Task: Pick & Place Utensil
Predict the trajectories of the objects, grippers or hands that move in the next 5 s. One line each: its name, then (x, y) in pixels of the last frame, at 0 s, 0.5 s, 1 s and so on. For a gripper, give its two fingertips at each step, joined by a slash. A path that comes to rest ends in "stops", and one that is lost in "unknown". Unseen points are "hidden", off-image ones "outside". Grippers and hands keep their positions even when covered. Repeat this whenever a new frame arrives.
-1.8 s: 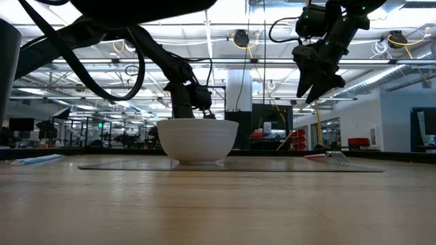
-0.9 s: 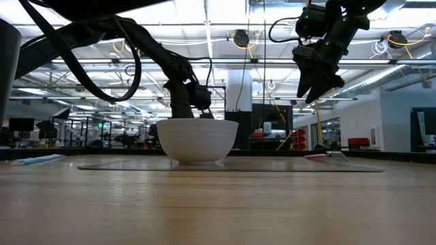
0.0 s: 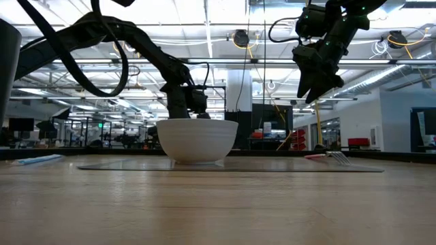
robot's left gripper: (177, 153)/(187, 151) (183, 155)/(198, 151) (185, 156)/(195, 156) (185, 156)/(194, 156) (180, 156)/(186, 156) (181, 156)/(183, 156) (183, 156)/(184, 156) (184, 154)/(185, 154) (190, 143)/(190, 143) (196, 129)/(196, 129) (212, 89)/(212, 89)

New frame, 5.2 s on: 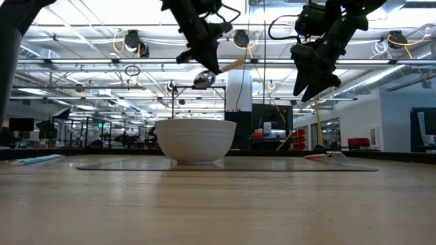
spoon with wooden handle: (217, 73) (209, 56) (201, 38) (193, 58) (183, 85) (191, 107) (191, 119) (191, 126) (192, 130) (199, 133) (202, 133)
robot's left gripper: (218, 73)/(218, 73) (224, 60)/(224, 60) (206, 34)/(206, 34) (195, 59)/(195, 59) (185, 79)/(185, 79) (194, 108)/(194, 108) (192, 116)/(192, 116) (193, 120)/(193, 120) (192, 121)/(194, 120) (190, 124)/(196, 117) (198, 107)/(204, 101)

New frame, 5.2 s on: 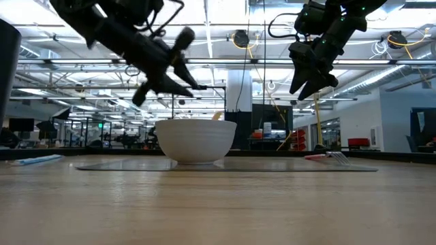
fork with pink handle: (328, 157) (328, 157) (328, 157) (328, 157) (328, 157) (330, 157) (333, 157) (333, 155) (330, 148) (307, 124) (284, 95)
robot's left gripper: (194, 95)/(199, 89) (140, 103)/(145, 100) (144, 101)/(148, 97) (147, 98)/(151, 93) (150, 95)/(154, 90) stops
robot's right gripper: (291, 92)/(299, 99) (293, 93)/(303, 101) (309, 111)/(324, 116) (309, 140)/(325, 144) (313, 150)/(329, 154) (317, 160)/(332, 163) (326, 162)/(330, 163) (327, 163)/(330, 163) (321, 153)/(325, 154) (300, 125)/(303, 127) (275, 87)/(277, 89)

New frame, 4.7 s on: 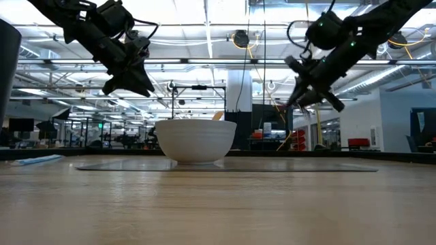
fork with pink handle: (293, 109) (278, 85) (258, 61) (239, 52) (222, 52) (202, 74) (192, 75) (185, 73) (180, 70) (176, 68) (174, 69)
robot's left gripper: (151, 95)/(154, 91) (152, 94)/(155, 90) (154, 92)/(157, 87) (155, 91)/(158, 86) (154, 92)/(157, 87) (149, 94)/(153, 90) (163, 69)/(165, 62) (181, 51)/(181, 42) (192, 52)/(191, 43) (192, 55)/(189, 38) (192, 56)/(191, 48)
robot's right gripper: (287, 107)/(290, 109) (272, 81)/(273, 84) (254, 55)/(255, 58) (235, 49)/(236, 52) (214, 40)/(215, 44) (199, 68)/(201, 71) (187, 73)/(189, 76) (185, 62)/(187, 66) (183, 60)/(184, 64) stops

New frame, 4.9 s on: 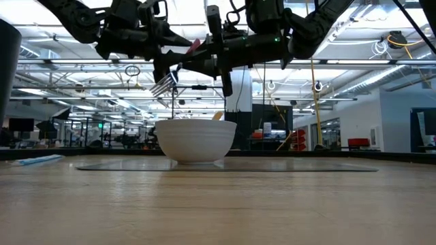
fork with pink handle: (176, 69) (168, 69) (157, 129) (152, 154) stops
robot's left gripper: (193, 57)/(191, 45) (192, 54)/(192, 51) (194, 52)/(194, 52) (189, 67)/(189, 65) (167, 100)/(167, 99) (164, 108)/(168, 102) (175, 129)/(179, 125) (169, 146)/(172, 144) (175, 146)/(177, 145) (169, 155)/(172, 155) (170, 155)/(171, 155)
robot's right gripper: (183, 60)/(184, 63) (182, 60)/(183, 62) (182, 60)/(182, 60) (182, 58)/(182, 58) (224, 41)/(226, 46) (281, 47)/(285, 55) (289, 51)/(293, 58) stops

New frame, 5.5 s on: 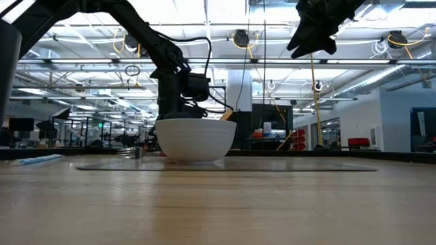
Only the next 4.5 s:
fork with pink handle: (150, 153) (154, 148) (164, 130) (185, 94) (207, 64) (221, 74) (215, 95) (204, 111) (194, 125) (194, 133)
robot's left gripper: (164, 159)/(164, 159) (164, 159)/(164, 159) (173, 137)/(173, 137) (197, 83)/(198, 81) (219, 55)/(220, 53) (231, 62)/(231, 60) (223, 82)/(224, 80) (210, 104)/(212, 102) (201, 116)/(206, 111) (198, 120)/(205, 112)
robot's right gripper: (288, 50)/(292, 57) (288, 50)/(292, 57) (288, 50)/(292, 57) (288, 50)/(292, 57) (287, 49)/(291, 56) (289, 40)/(291, 46) (305, 22)/(305, 29) (313, 33)/(313, 42) stops

